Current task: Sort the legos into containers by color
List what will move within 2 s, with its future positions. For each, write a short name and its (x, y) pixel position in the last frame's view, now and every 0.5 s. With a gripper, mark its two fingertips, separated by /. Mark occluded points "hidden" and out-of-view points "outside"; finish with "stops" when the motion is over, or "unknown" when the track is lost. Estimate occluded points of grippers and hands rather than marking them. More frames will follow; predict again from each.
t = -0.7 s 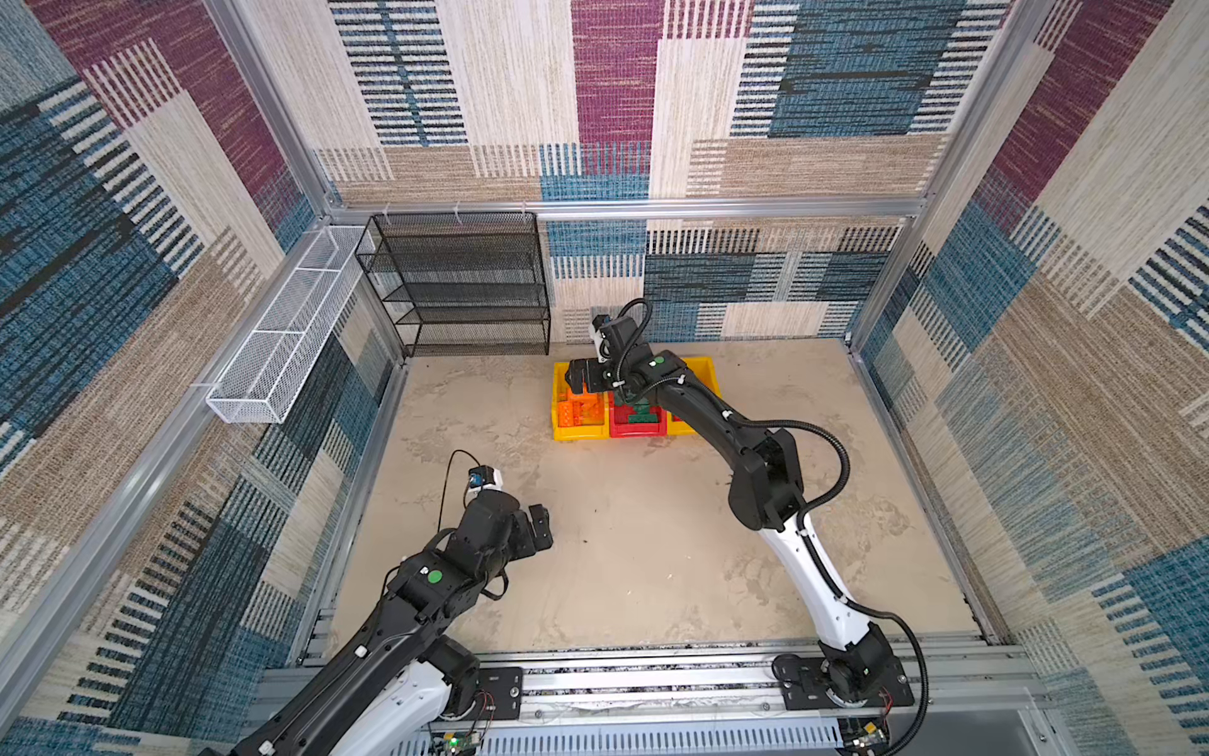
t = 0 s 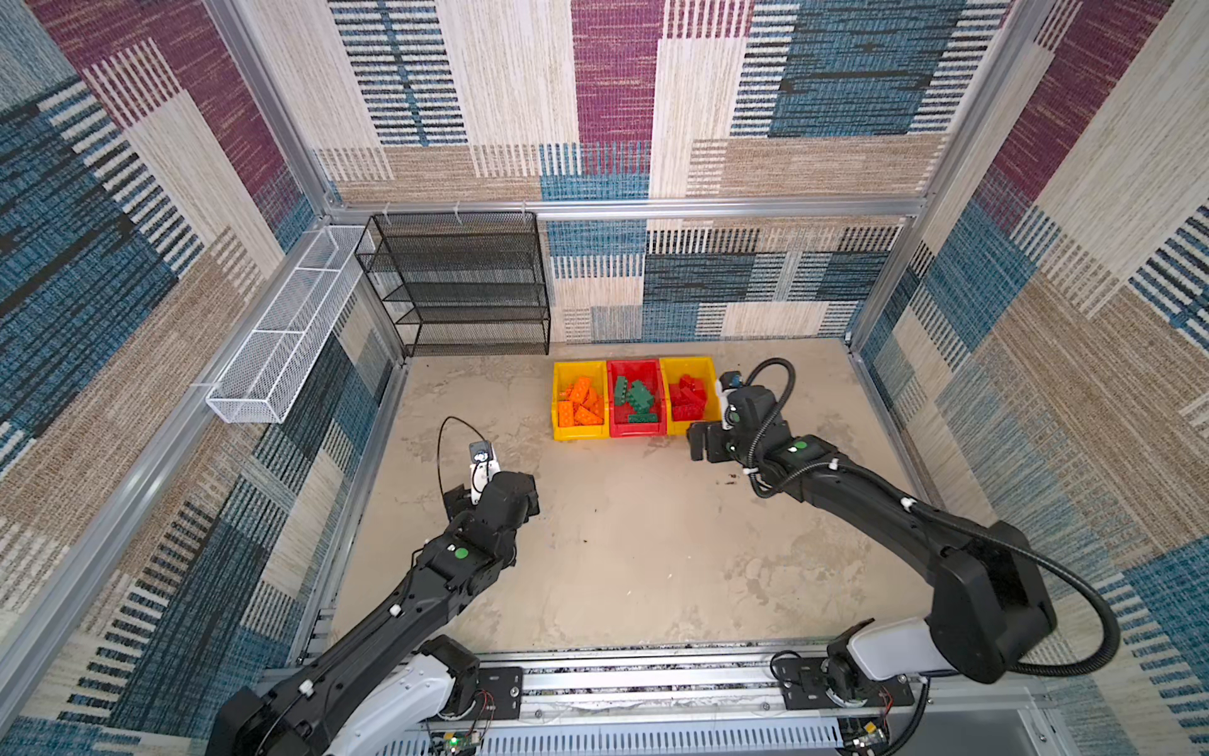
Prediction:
left gripper: (448, 491)/(529, 476) (425, 465)/(487, 454) (431, 459)/(492, 449) stops
right gripper: (693, 457)/(695, 431) (763, 455)/(827, 463) (773, 443)/(835, 453) stops

